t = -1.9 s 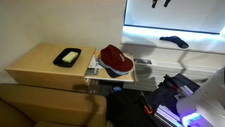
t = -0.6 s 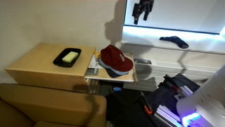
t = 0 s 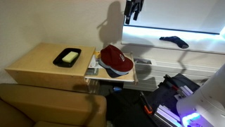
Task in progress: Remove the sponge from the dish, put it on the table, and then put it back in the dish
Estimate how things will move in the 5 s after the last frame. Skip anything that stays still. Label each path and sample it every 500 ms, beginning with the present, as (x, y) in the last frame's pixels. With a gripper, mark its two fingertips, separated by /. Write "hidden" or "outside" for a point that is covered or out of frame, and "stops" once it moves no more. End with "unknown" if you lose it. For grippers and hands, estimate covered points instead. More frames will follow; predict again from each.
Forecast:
gripper: (134, 19)/(128, 23) (98, 34)/(89, 39) (93, 36)/(85, 40) (79, 41)/(65, 43) (78, 42)/(63, 44) (74, 44)/(59, 43) (72, 48)/(57, 47) (73, 52)/(61, 49) (72, 56)/(61, 51) (74, 58)/(63, 54) (74, 61)/(63, 57)

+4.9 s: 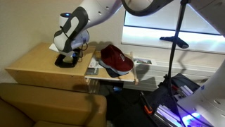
yellow sponge: (70, 57) (69, 57) (67, 56) (65, 53) (67, 45) (79, 45) (80, 58) (80, 69) (79, 69) stops
gripper: (74, 60)/(63, 56) (72, 60)/(65, 58) (69, 59)/(67, 58) (66, 55)/(65, 55) (68, 45)/(68, 45) (80, 44)/(80, 43) (89, 59)/(88, 59) (82, 71)/(82, 70) (82, 71)/(81, 70) (86, 69)/(78, 69) (96, 58)/(82, 59)

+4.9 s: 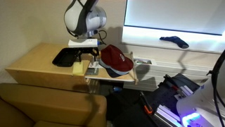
yellow sponge: (78, 68) (78, 68) (78, 68) (78, 68) (76, 67) (75, 67) (74, 66) (76, 66) (78, 66) (79, 57) (78, 51)
gripper: (94, 61)/(81, 61) (96, 40)/(81, 40) (97, 45)/(82, 46) (100, 64)/(86, 67) (91, 67)/(79, 69) (87, 66)/(74, 69) (84, 68)/(72, 69) (80, 68)/(74, 68) (81, 68)/(80, 68) (85, 64)/(85, 64) (74, 46)/(73, 46)

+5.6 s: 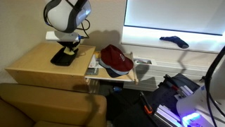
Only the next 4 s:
yellow sponge: (71, 50) (66, 51) (63, 52) (63, 55) (65, 59) (68, 59) (71, 59) stops
black rectangular dish: (64, 56) (64, 56) (64, 56) (64, 56) (65, 57) (67, 57) (69, 57) stops
gripper: (72, 50)/(71, 50) (68, 52)/(67, 52) (64, 52)/(64, 52) (64, 57)/(63, 57) (66, 61)/(65, 61) (71, 62)/(71, 62) (72, 61)/(72, 61) (73, 60)/(73, 60) (72, 59)/(70, 59)

